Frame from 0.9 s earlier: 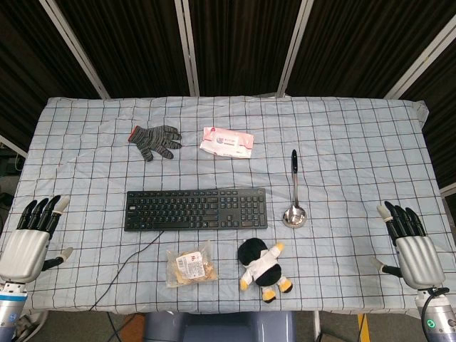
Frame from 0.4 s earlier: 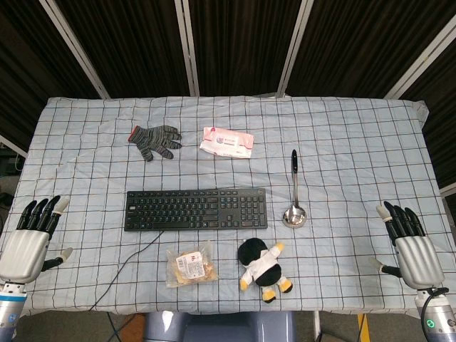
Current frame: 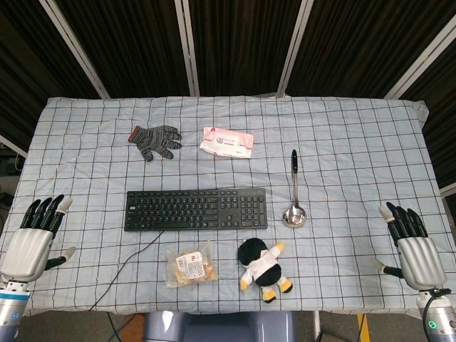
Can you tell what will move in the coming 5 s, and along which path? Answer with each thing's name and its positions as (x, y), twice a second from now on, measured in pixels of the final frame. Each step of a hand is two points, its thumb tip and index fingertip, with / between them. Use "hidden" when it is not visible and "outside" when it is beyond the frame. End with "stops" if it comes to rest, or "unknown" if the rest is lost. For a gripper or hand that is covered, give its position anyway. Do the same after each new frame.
left hand: (74, 249)/(71, 199) (79, 226)/(88, 191) (108, 217)/(120, 188) (124, 215)/(132, 191) (129, 214)/(135, 192) (130, 214)/(136, 192) (133, 215)/(139, 193) (136, 215)/(142, 193) stops

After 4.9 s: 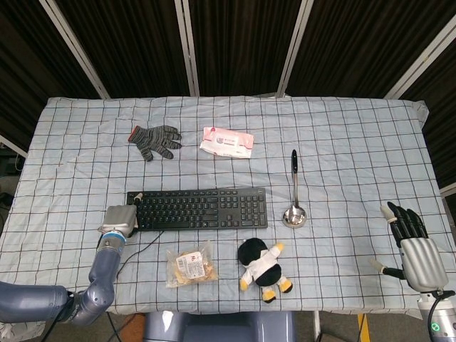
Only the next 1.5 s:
left hand: (135, 217)/(141, 194) (136, 217)/(142, 193) (131, 209)/(140, 183) (98, 232)/(97, 183)

